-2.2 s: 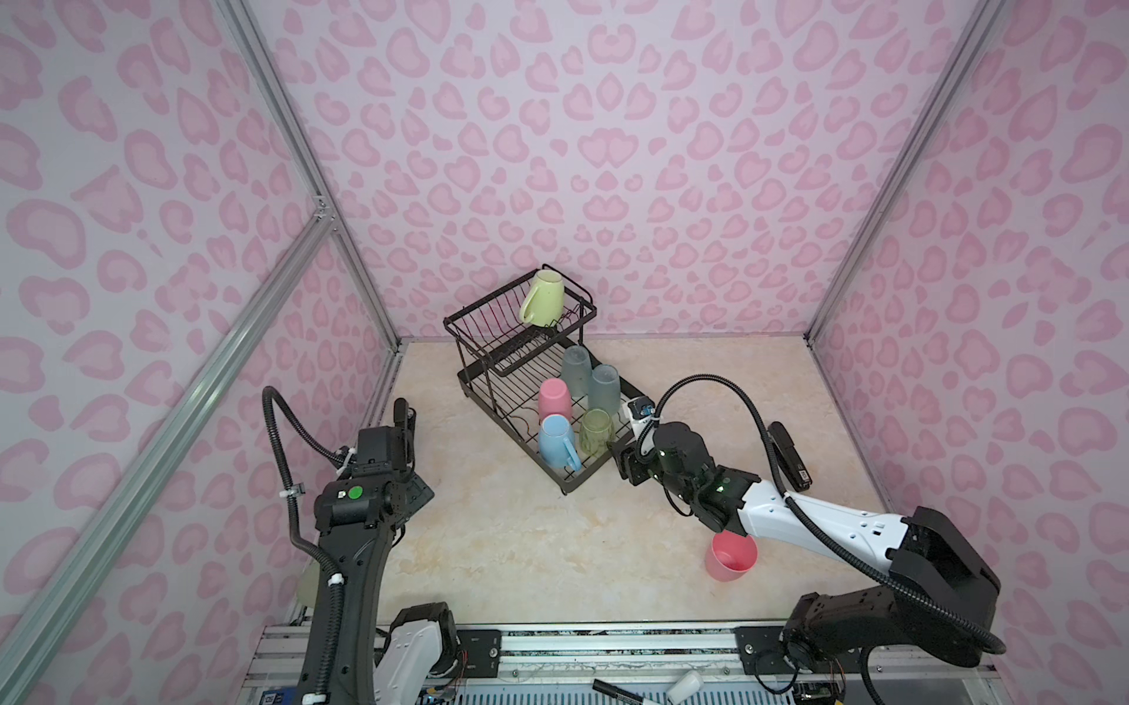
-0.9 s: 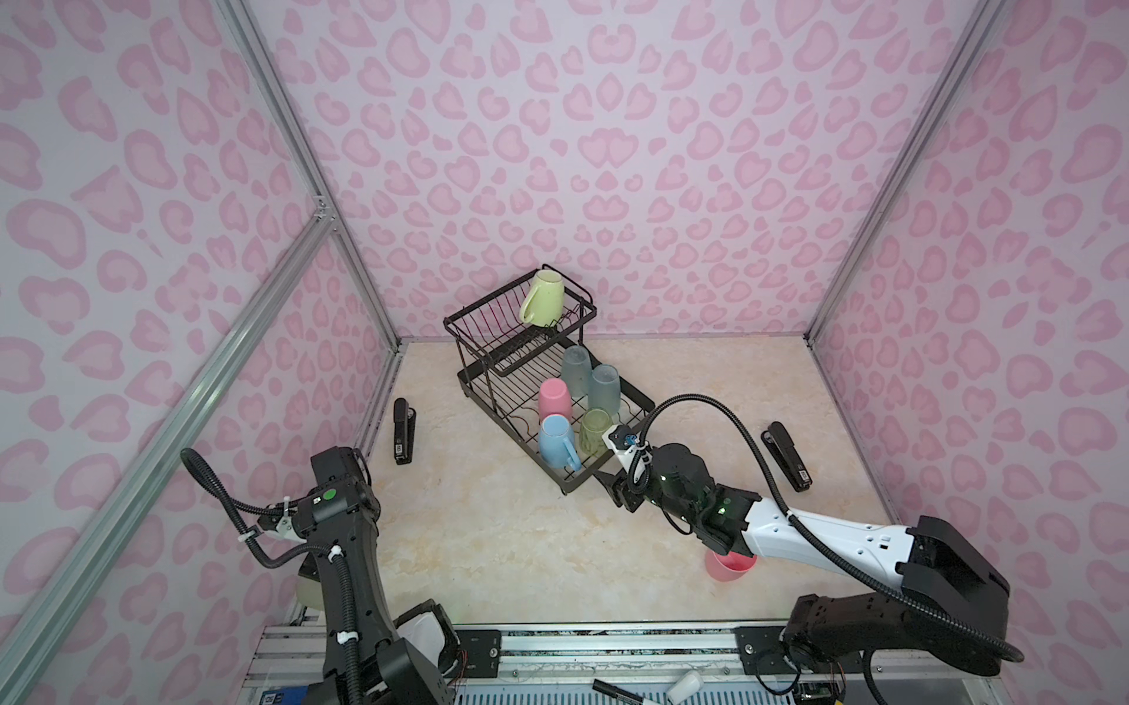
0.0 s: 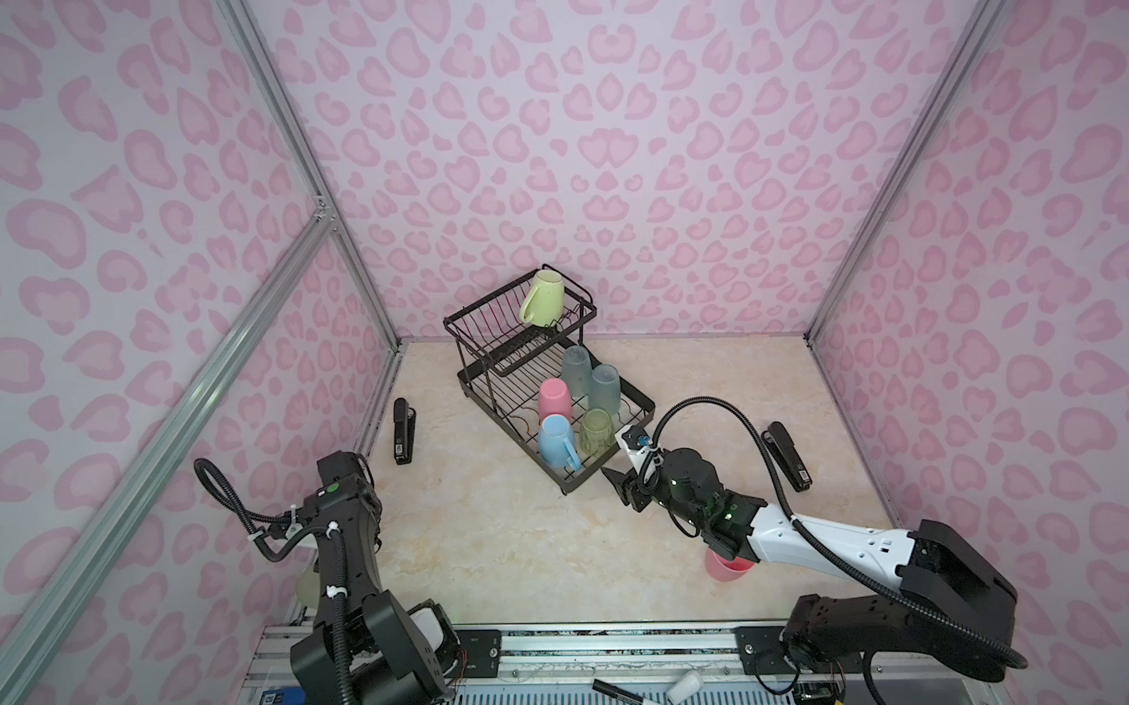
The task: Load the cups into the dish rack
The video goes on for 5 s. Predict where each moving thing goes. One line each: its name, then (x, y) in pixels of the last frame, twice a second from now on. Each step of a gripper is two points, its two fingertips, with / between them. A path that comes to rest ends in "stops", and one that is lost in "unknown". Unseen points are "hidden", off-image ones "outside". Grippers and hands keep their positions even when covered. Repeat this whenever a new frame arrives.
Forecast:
pale yellow translucent cup: (314, 587) hidden hidden hidden hidden (452, 472) (466, 464) (473, 458) stops
left gripper: (319, 573)/(337, 569) (327, 570)/(340, 567) (334, 567)/(343, 563) (337, 563)/(345, 559) (352, 540)/(361, 536) (415, 487)/(423, 481) (452, 459)/(458, 452) (456, 466)/(469, 455) (448, 471)/(482, 448) (453, 469)/(494, 444) (454, 467)/(498, 440)
right gripper: (602, 469)/(616, 460) (602, 469)/(616, 460) (602, 469)/(616, 460) (604, 466)/(618, 457) (608, 461)/(622, 454) (618, 451)/(632, 445) (623, 444)/(637, 439) (621, 445)/(635, 439) (619, 449)/(633, 442) stops

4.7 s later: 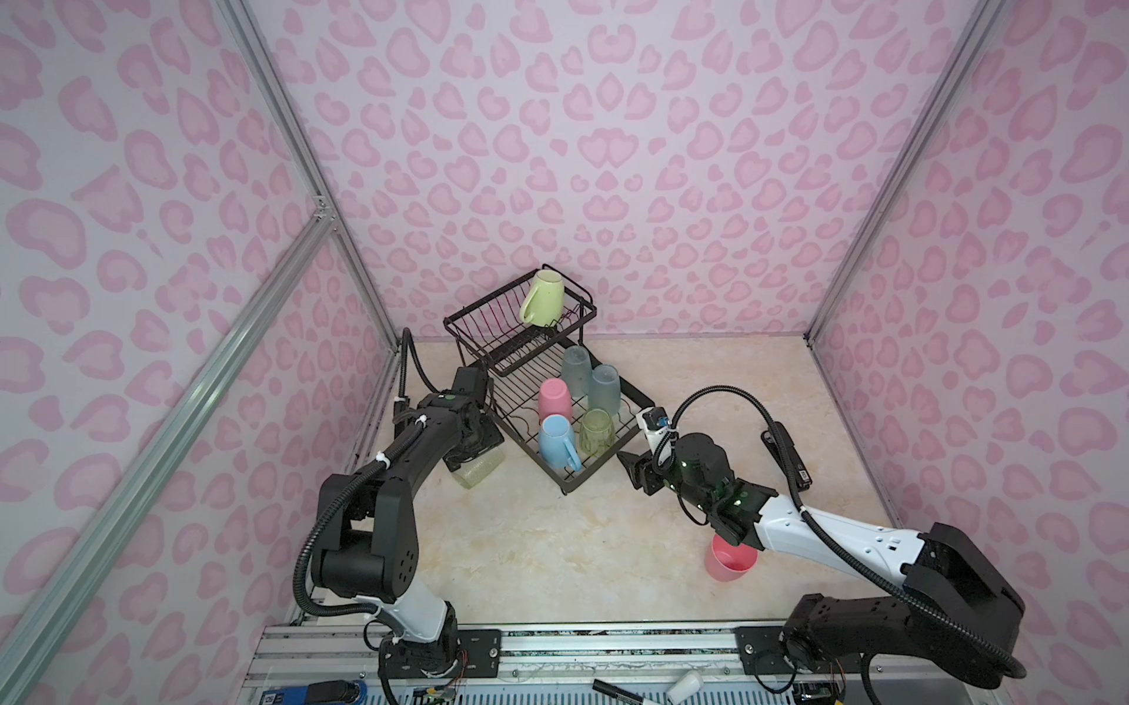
left gripper: (455, 469)/(499, 442) (453, 466)/(498, 439) (450, 463)/(497, 436) (449, 461)/(496, 435) (451, 467)/(497, 443) (465, 473)/(506, 456) (486, 479)/(518, 470) (496, 476)/(523, 473) (496, 478)/(518, 478) (496, 477)/(513, 477) (494, 474)/(507, 471)

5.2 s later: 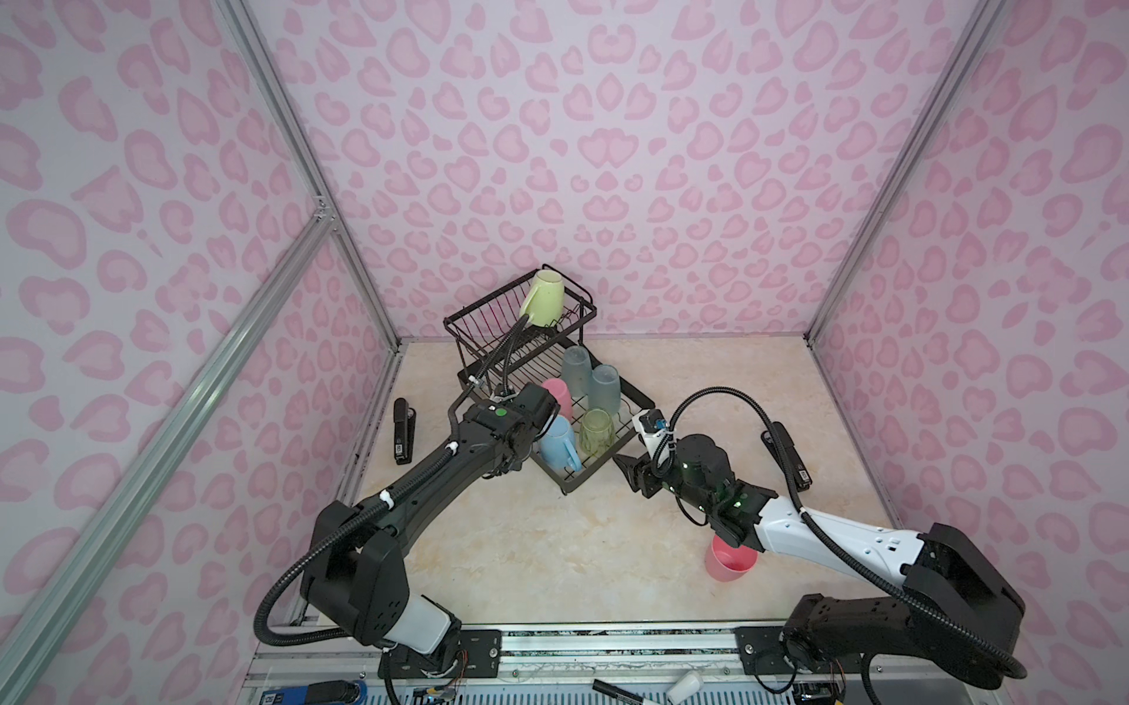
pale yellow translucent cup: hidden hidden (534, 397) (587, 348) (628, 319) (649, 318) (658, 317) (665, 319) (669, 321) (669, 321) (608, 312)
left gripper: (492, 472)/(503, 469) (502, 442)/(506, 432) (524, 404)/(523, 392) (564, 356)/(563, 347) (601, 327)/(603, 319) (621, 325)/(624, 318) (630, 324)/(633, 317) (639, 324)/(642, 317) (640, 330)/(647, 318) (632, 338)/(646, 314) (554, 356)/(555, 331)
right gripper: (612, 456)/(628, 449) (608, 445)/(625, 438) (612, 418)/(628, 406) (650, 370)/(650, 347) (686, 339)/(676, 305) (681, 327)/(685, 289) (681, 330)/(687, 289) (679, 337)/(680, 289) (679, 343)/(674, 289) (684, 340)/(676, 287) (609, 333)/(601, 294)

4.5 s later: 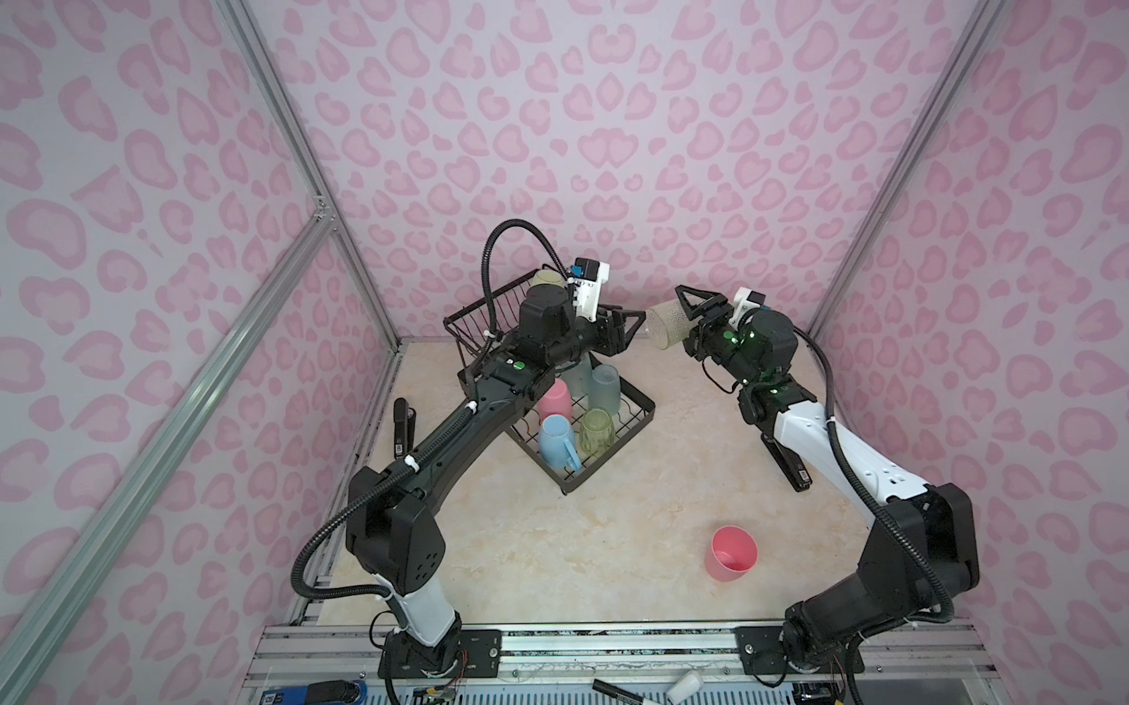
pale yellow translucent cup: (669, 321) (608, 312) (551, 307) (512, 314) (499, 312) (501, 310) (549, 312) (610, 349) (635, 386) stops
left gripper: (632, 338)/(646, 314) (554, 356)/(555, 331) (489, 376)/(480, 351) (473, 404)/(464, 377) (471, 409)/(462, 381) (471, 409)/(462, 381) (473, 412)/(464, 384) (478, 416)/(469, 388) (482, 418)/(473, 390) stops
right gripper: (684, 340)/(676, 287) (609, 333)/(601, 294) (541, 330)/(533, 303) (505, 338)/(492, 315) (494, 335)/(480, 310) (494, 333)/(478, 308) (542, 337)/(527, 310) (603, 370)/(591, 342) (626, 405)/(619, 377) (637, 403)/(632, 375) (633, 403)/(629, 376)

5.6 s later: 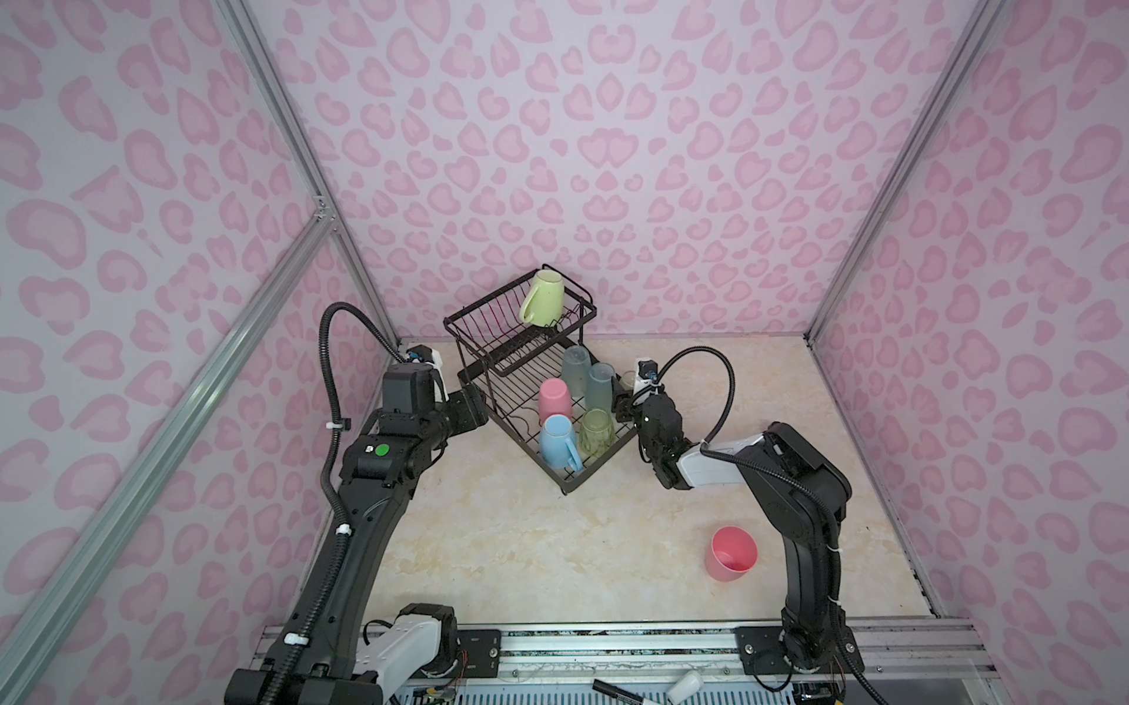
left gripper: (487, 419)/(478, 391) (487, 419)/(480, 391) (488, 419)/(480, 391) (489, 419)/(480, 391) (488, 420)/(480, 392) (487, 421)/(480, 393) (488, 422)/(480, 394) (498, 428)/(492, 399) (520, 441)/(521, 410) (530, 447)/(534, 415) (531, 448)/(534, 416)
right gripper: (617, 411)/(616, 382) (614, 412)/(614, 384) (613, 415)/(614, 386) (611, 416)/(614, 388) (610, 417)/(614, 390) (609, 418)/(614, 391) (617, 414)/(618, 387) (637, 419)/(636, 391) (674, 434)/(674, 408) (702, 486)/(711, 470) (714, 544)/(733, 540)

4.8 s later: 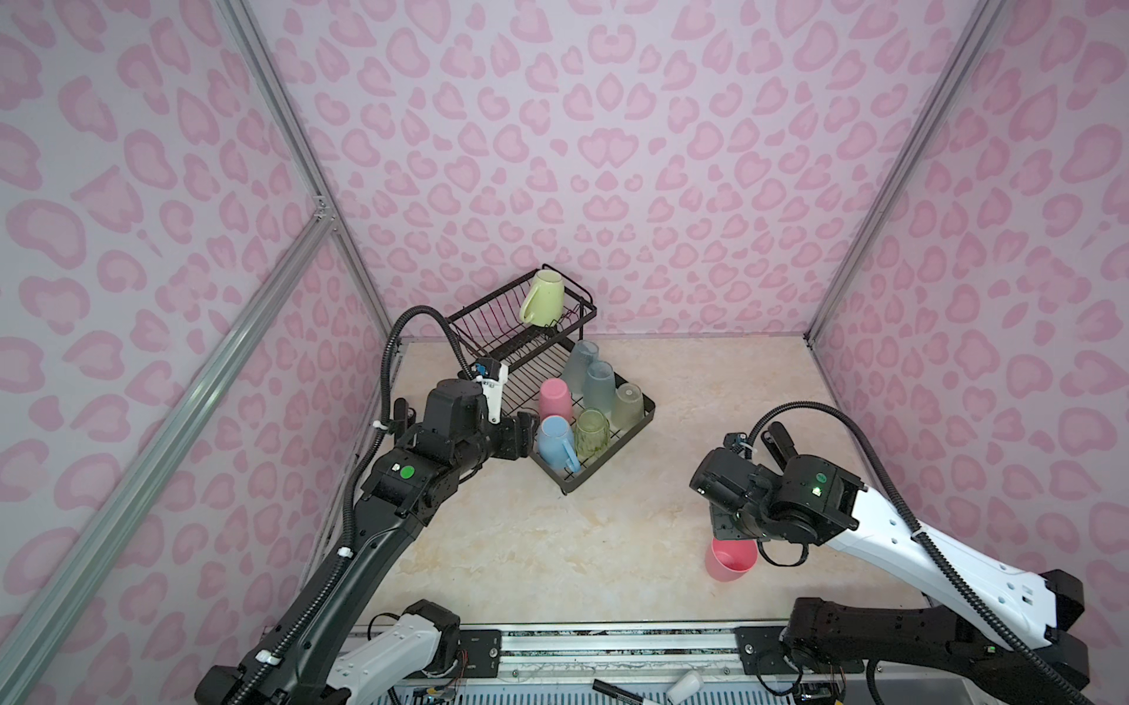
pink plastic cup: (730, 553) (730, 553) (729, 553) (722, 535) (683, 414) (636, 300) (586, 275) (565, 272) (550, 276) (537, 283) (522, 293)
left gripper: (531, 448)/(534, 416) (531, 448)/(534, 416) (531, 448)/(534, 416) (530, 448)/(533, 416) (529, 407)/(529, 376) (525, 359)/(526, 326) (512, 310)/(529, 271) (528, 300)/(539, 253) (528, 301)/(542, 252) (517, 304)/(534, 260) (504, 306)/(522, 268)
right gripper: (718, 536)/(736, 532) (706, 560)/(727, 555) (707, 564)/(719, 559) (700, 547)/(710, 542) (667, 424)/(676, 417) (629, 309)/(636, 301) (588, 289)/(595, 282) (569, 284)/(577, 277) (553, 288)/(560, 280) (562, 300)/(565, 289) (581, 314)/(579, 298)

